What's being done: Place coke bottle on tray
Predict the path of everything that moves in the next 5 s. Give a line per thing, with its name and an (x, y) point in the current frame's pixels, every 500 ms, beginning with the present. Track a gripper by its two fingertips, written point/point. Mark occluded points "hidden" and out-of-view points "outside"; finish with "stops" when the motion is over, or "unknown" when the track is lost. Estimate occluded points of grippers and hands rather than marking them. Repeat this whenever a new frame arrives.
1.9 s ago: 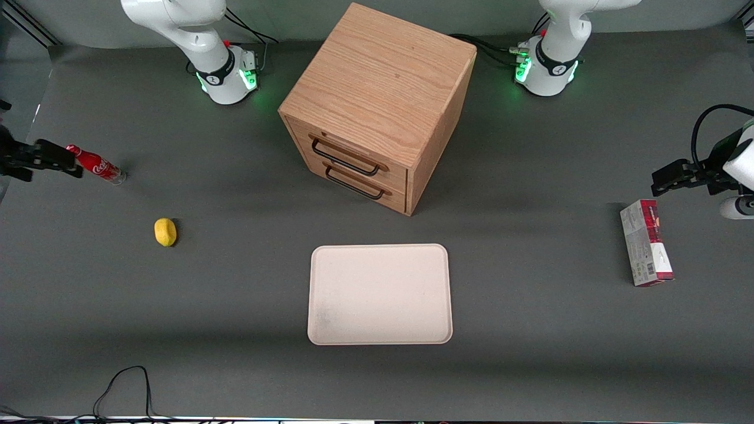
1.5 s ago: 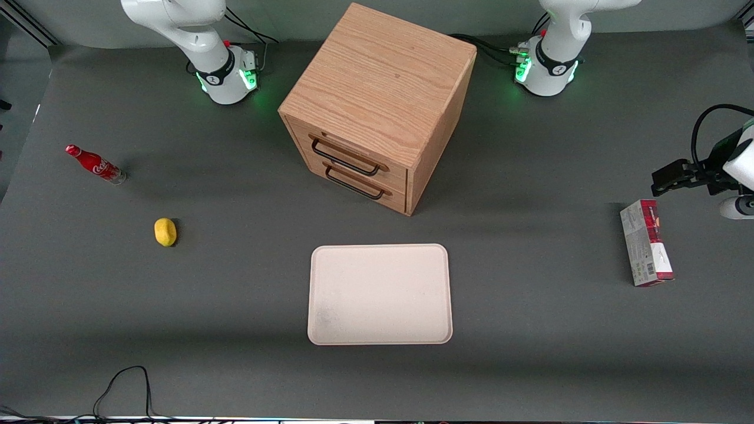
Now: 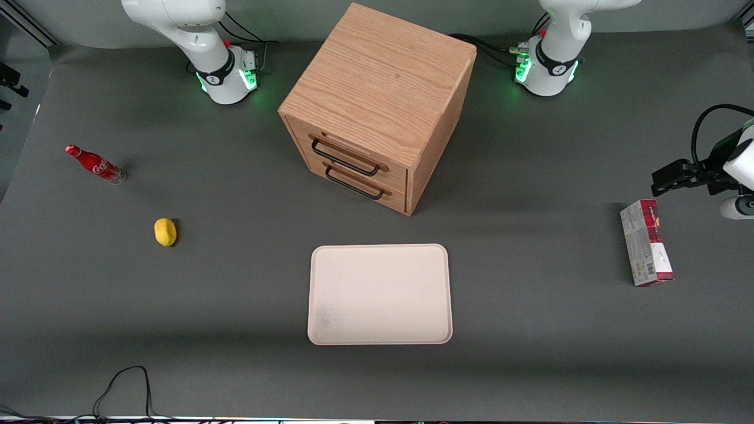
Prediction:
red coke bottle: (99, 166) (99, 166) (99, 166) (99, 166) (100, 166) (100, 166) (69, 157) (17, 144) (33, 170) (72, 193) (181, 208)
gripper: outside/(26, 96) (39, 135)/(71, 130) (59, 156)/(90, 149) (62, 154)/(92, 148) (64, 153)/(91, 148) (77, 156)/(87, 154) (57, 154)/(68, 152) outside outside (24, 194)/(43, 188) (164, 212)/(180, 207)

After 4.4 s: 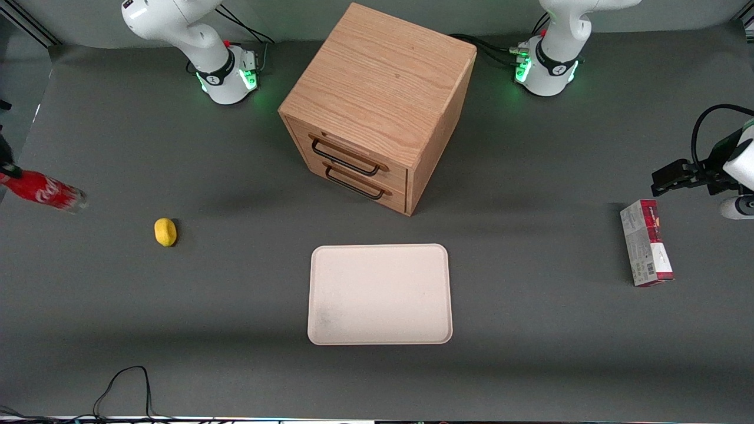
red coke bottle: (45, 190) (155, 204) (253, 221) (279, 251) (305, 281) (318, 308) (323, 307) stops
gripper: outside/(18, 173) (133, 214)/(149, 209) (245, 208)/(260, 203) (278, 225)/(293, 219) (289, 267)/(304, 262) (303, 297)/(316, 293) (310, 302)/(323, 298) (312, 303)/(325, 299) (298, 308)/(333, 295) (252, 263)/(295, 247) (174, 206)/(224, 194)

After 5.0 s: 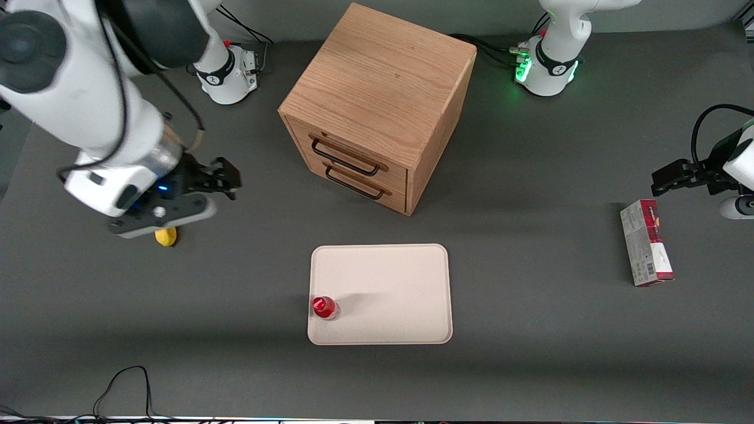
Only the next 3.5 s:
gripper: (182, 209)/(232, 196) (83, 194)/(131, 188) (46, 187)/(92, 183) (48, 187)/(94, 183) (50, 188)/(96, 185) (52, 193)/(97, 190) (51, 194)/(97, 191) unknown

